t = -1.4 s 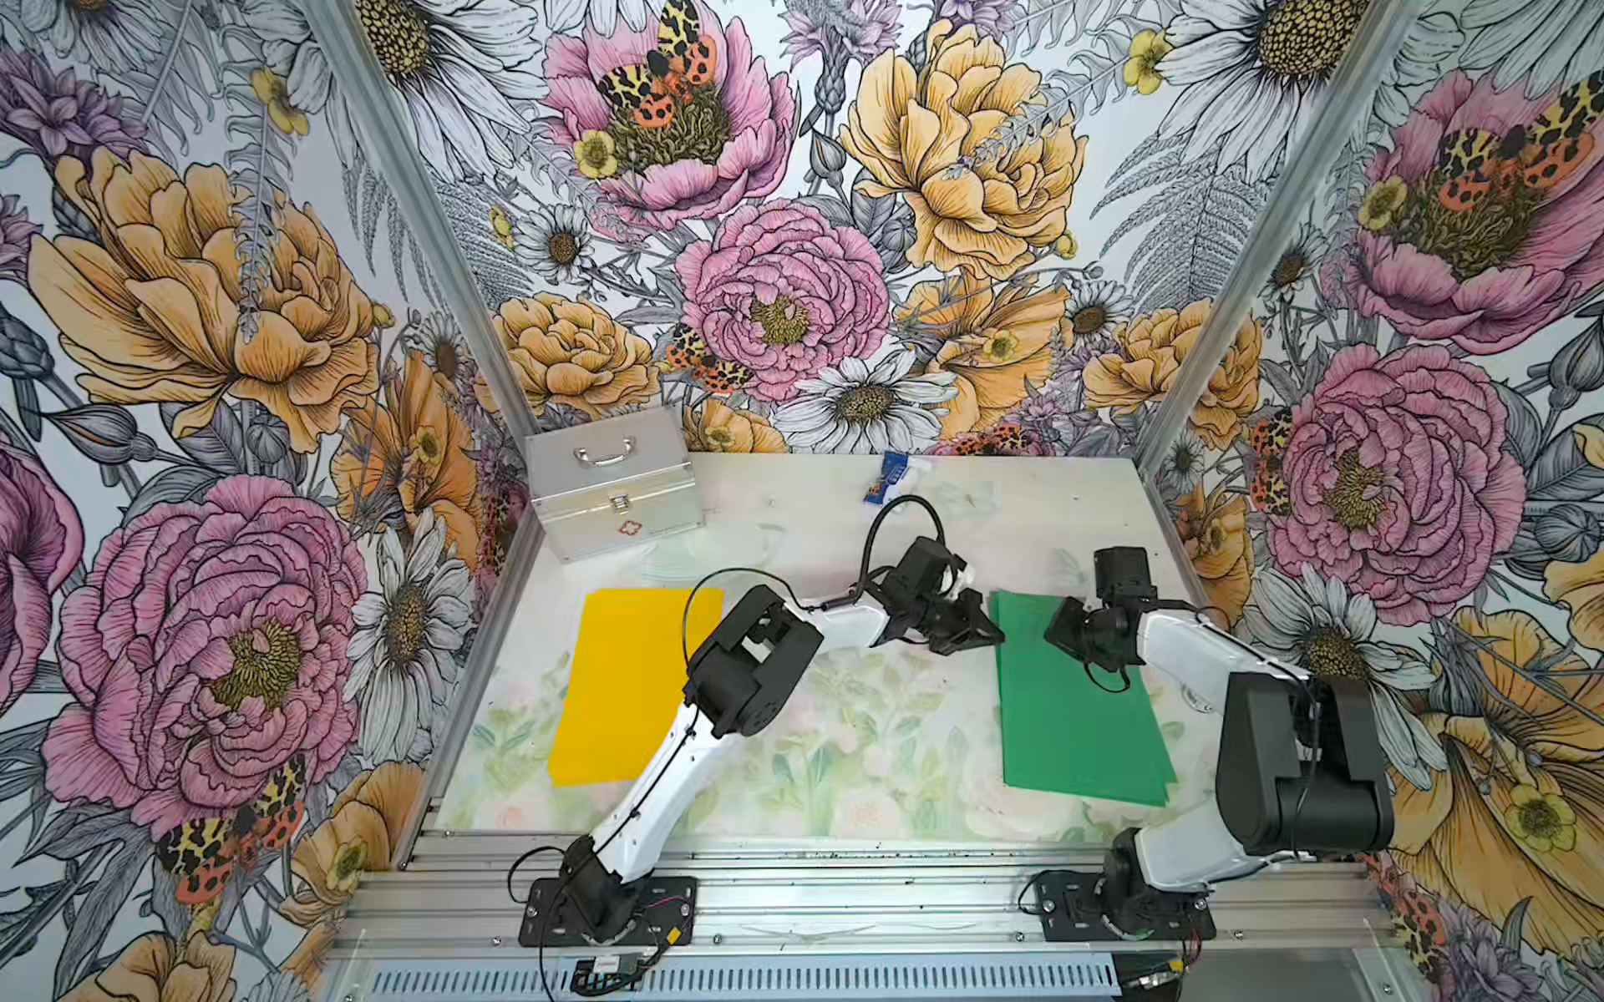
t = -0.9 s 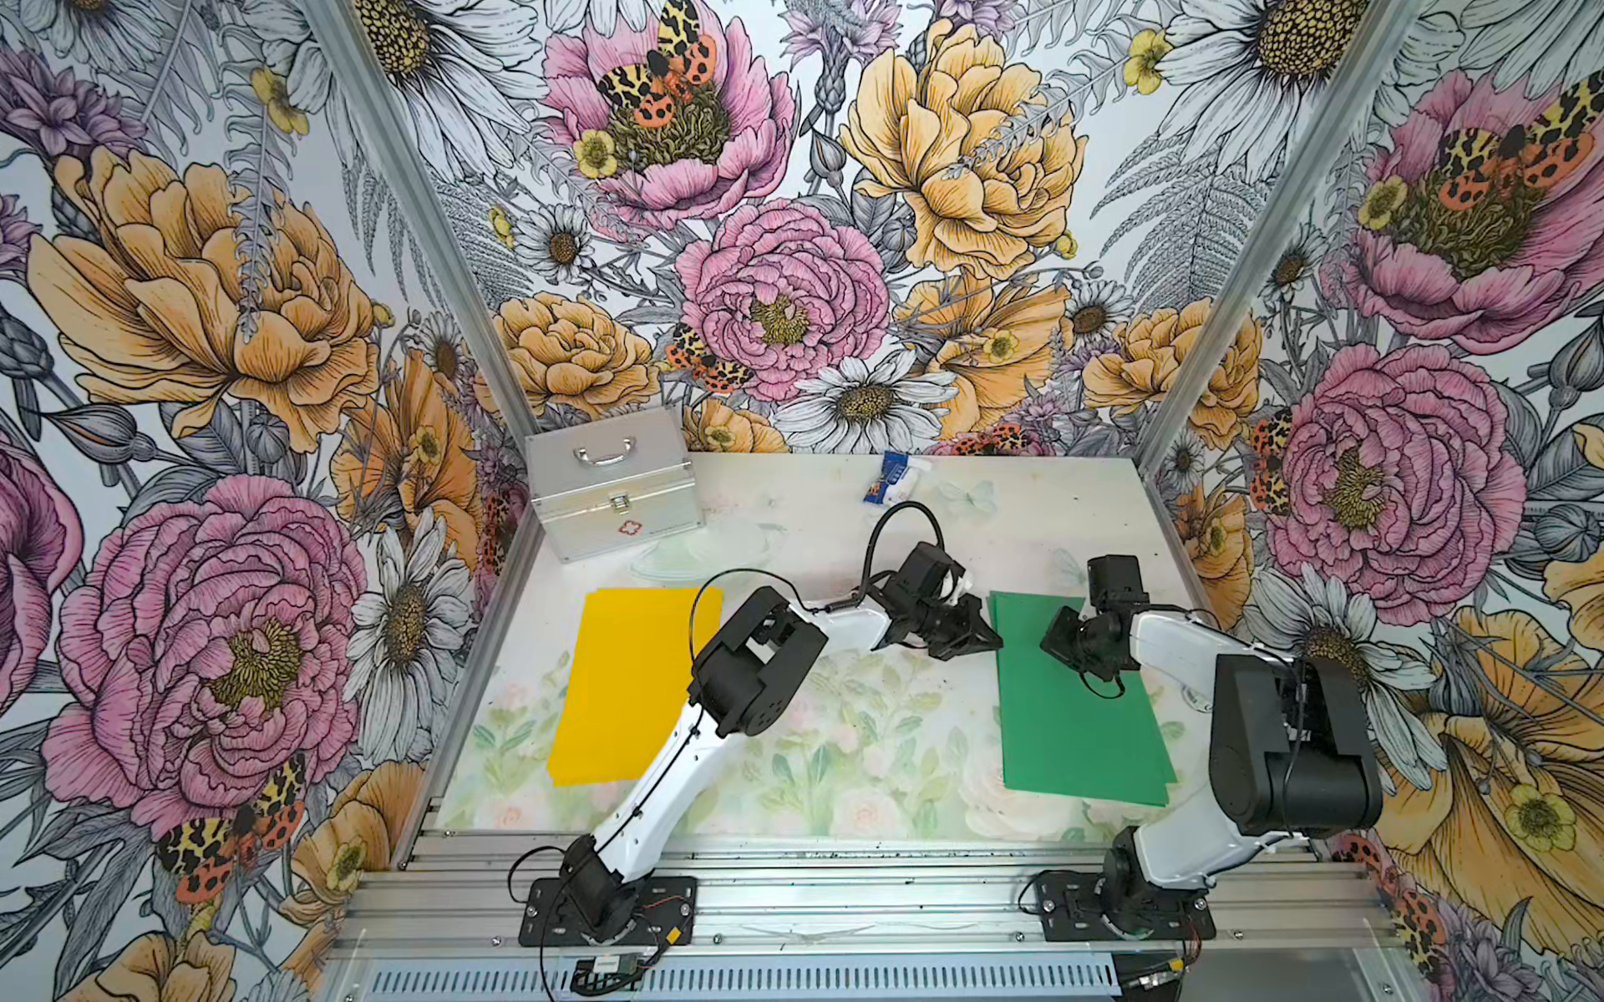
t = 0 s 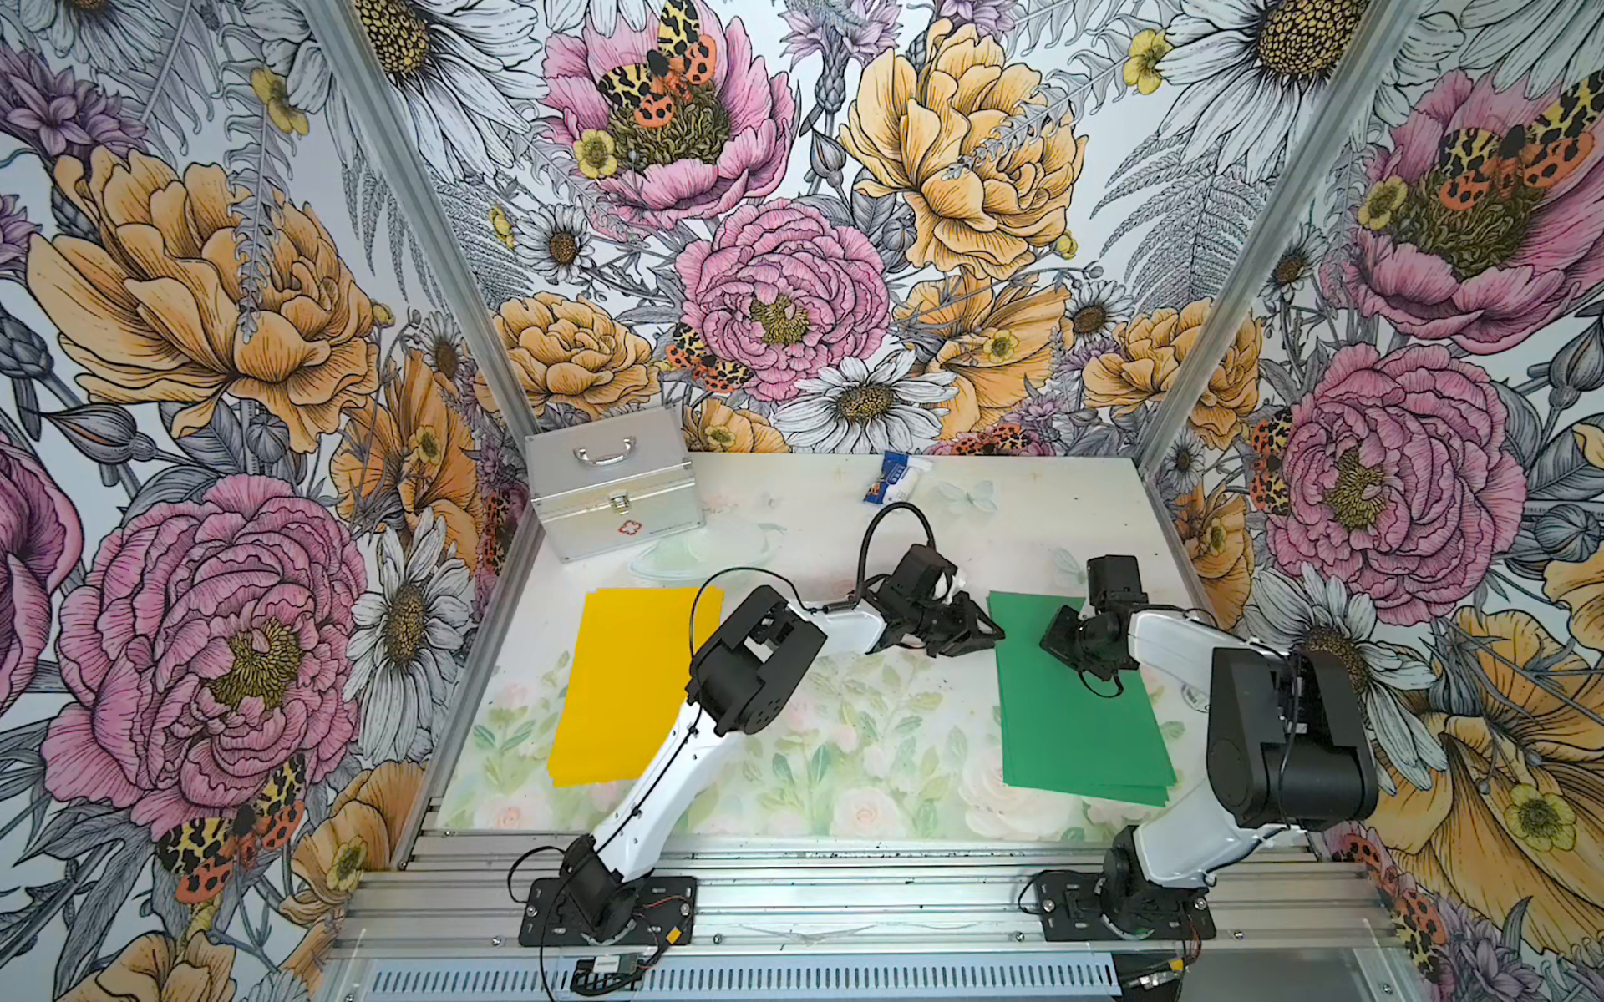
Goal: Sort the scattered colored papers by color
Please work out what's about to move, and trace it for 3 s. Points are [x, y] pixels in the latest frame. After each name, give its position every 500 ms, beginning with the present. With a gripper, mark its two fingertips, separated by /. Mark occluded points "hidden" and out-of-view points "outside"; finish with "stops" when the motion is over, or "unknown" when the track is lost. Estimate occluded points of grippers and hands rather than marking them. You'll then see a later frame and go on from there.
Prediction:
robot's left gripper: [993, 641]/[1002, 634] [944, 596]/[985, 581] [828, 544]/[885, 534] [675, 534]/[738, 515] [542, 577]/[602, 549] [558, 612]/[619, 586] [586, 612]/[650, 597]
robot's right gripper: [1056, 649]/[1057, 650] [1055, 649]/[1056, 650] [1036, 572]/[1071, 594] [1019, 542]/[1068, 557] [1055, 562]/[1118, 575] [1074, 587]/[1138, 605] [1064, 575]/[1129, 589]

